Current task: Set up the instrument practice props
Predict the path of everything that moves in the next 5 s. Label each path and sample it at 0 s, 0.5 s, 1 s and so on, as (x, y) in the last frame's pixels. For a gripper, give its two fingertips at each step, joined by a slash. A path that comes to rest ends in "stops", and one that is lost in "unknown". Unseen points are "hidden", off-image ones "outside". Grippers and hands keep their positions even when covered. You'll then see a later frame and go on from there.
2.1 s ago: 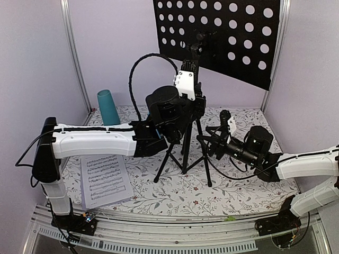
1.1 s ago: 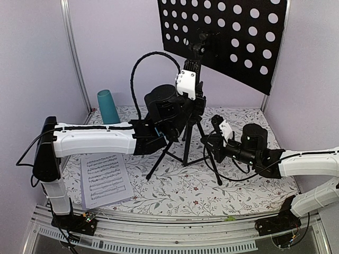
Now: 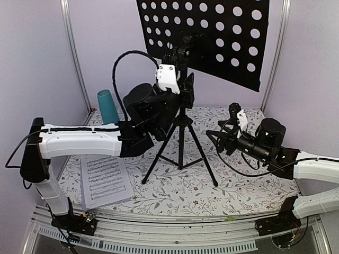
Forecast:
robot's left gripper: (178, 73)/(193, 75) (159, 69)/(185, 77) (167, 77)/(177, 91) (189, 93)/(191, 102) (195, 95)/(196, 97) (193, 91)/(197, 93) stops
robot's right gripper: (207, 132)/(219, 123) (211, 138)/(227, 126) (203, 145)/(217, 129) (196, 145)/(213, 128) (195, 134)/(215, 118) (193, 132)/(212, 119) (188, 134)/(202, 120) (188, 124)/(199, 114) (190, 122)/(196, 118) (188, 122)/(193, 121) (190, 119)/(197, 124)

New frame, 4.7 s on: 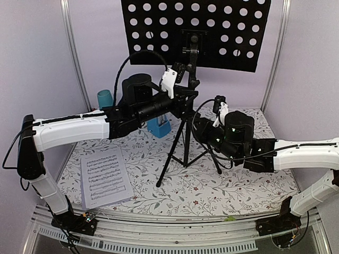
black music stand: (194, 67) (195, 67) (195, 68) (196, 68) (196, 68) (196, 68) (196, 68) (197, 68) (200, 69) stops
robot's left gripper: (193, 91)/(196, 93) (195, 92)/(198, 94) (195, 92)/(198, 94) (195, 92)/(198, 94) (196, 92)/(199, 94) (196, 92)/(199, 94) (196, 92)/(199, 94) (196, 92)/(199, 94) (198, 92)/(201, 94) stops
robot's right gripper: (188, 121)/(193, 123) (195, 112)/(209, 116) (196, 138)/(214, 123) (193, 129)/(203, 115) (193, 128)/(199, 114) (192, 125)/(195, 115) (192, 122)/(196, 116) (192, 122)/(197, 120) (196, 122)/(199, 125) (201, 120)/(203, 129) (203, 120)/(218, 118)

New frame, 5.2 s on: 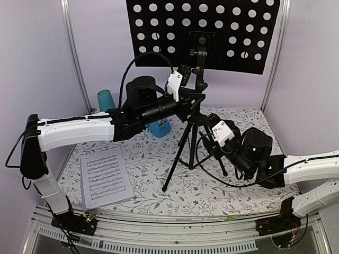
black music stand: (201, 69) (201, 69) (201, 69) (200, 68) (200, 68) (202, 69) (203, 69) (203, 69) (203, 69) (205, 69) (208, 70)
robot's left gripper: (200, 93)/(203, 96) (200, 93)/(203, 96) (200, 93)/(203, 96) (198, 92)/(201, 95) (199, 93)/(202, 95) (201, 94)/(204, 97) (200, 94)/(205, 98) (193, 94)/(204, 105) (184, 94)/(196, 102) (201, 89)/(210, 92) (206, 88)/(211, 90)
robot's right gripper: (200, 132)/(215, 120) (197, 130)/(202, 117) (198, 126)/(199, 118) (196, 124)/(198, 118) (196, 126)/(201, 123) (199, 124)/(204, 124) (216, 115)/(229, 119) (219, 128)/(237, 128) (226, 118)/(244, 118) (234, 109)/(252, 110) (236, 110)/(252, 107)

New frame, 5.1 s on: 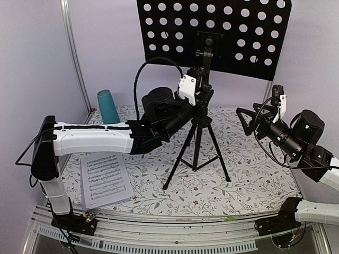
black music stand: (209, 70) (203, 75) (192, 90) (189, 92) (188, 93) (188, 93) (188, 93) (186, 92) (187, 86) (202, 73) (230, 66)
robot's left gripper: (206, 88)/(211, 91) (198, 92)/(199, 95) (189, 99)/(188, 103) (189, 103)/(187, 107) (192, 101)/(188, 108) (186, 83)/(182, 99) (172, 84)/(173, 99) (165, 84)/(169, 98) (159, 80)/(164, 93) (151, 81)/(160, 92) (139, 93)/(149, 100)
robot's right gripper: (237, 110)/(253, 105) (236, 129)/(246, 113) (218, 138)/(224, 119) (195, 124)/(191, 108) (188, 127)/(183, 114) (185, 125)/(181, 114) (179, 122)/(176, 113) (174, 120)/(173, 116) (178, 111)/(179, 108) (201, 95)/(205, 93) (227, 86)/(231, 85)

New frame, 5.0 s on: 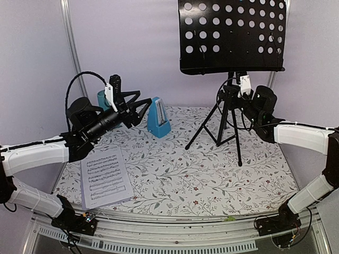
white sheet music: (105, 178) (105, 178) (105, 178) (105, 178) (105, 178) (108, 178) (129, 176) (136, 176) (137, 176) (144, 176) (149, 175)
purple sheet music: (104, 179) (104, 179) (104, 179) (104, 179) (104, 179) (107, 179) (127, 177) (134, 177) (134, 177) (141, 177) (146, 176)
robot's left gripper: (140, 93)/(150, 100) (128, 101)/(141, 105) (119, 107)/(134, 107) (96, 138)/(111, 130) (78, 169)/(90, 157) (81, 176)/(92, 163) (104, 171)/(117, 161) (108, 164)/(122, 156) (111, 174)/(125, 168) (122, 174)/(136, 168) (125, 175)/(139, 168)
robot's right gripper: (226, 86)/(229, 85) (230, 85)/(236, 85) (230, 87)/(249, 86) (241, 96)/(261, 99) (232, 111)/(250, 114) (224, 123)/(242, 126) (201, 146)/(216, 147) (189, 166)/(202, 170) (172, 167)/(184, 173) (168, 172)/(179, 178) (165, 169)/(174, 176)

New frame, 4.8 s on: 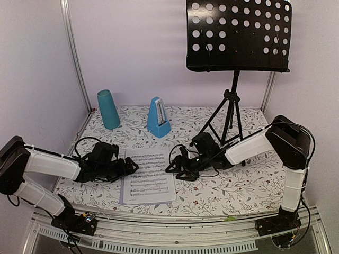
white sheet music: (148, 175) (149, 175) (150, 175) (151, 174) (156, 168) (171, 145) (197, 96) (221, 51) (232, 35) (201, 52) (193, 52)
robot's left gripper: (125, 174)/(138, 168) (126, 175)/(139, 168) (126, 175)/(140, 169) (127, 174)/(141, 168) (125, 175)/(139, 170) (128, 140)/(142, 137) (139, 100)/(150, 104) (173, 76)/(184, 85) (168, 42)/(185, 53) (179, 51)/(186, 60) (160, 50)/(162, 53)
robot's right gripper: (166, 171)/(177, 178) (165, 168)/(173, 174) (165, 169)/(168, 171) (166, 170)/(168, 172) (172, 166)/(172, 166) (187, 153)/(187, 153) (211, 99)/(211, 99) (252, 30)/(252, 30) (248, 16)/(248, 16) (222, 44)/(222, 44) (220, 52)/(220, 52)

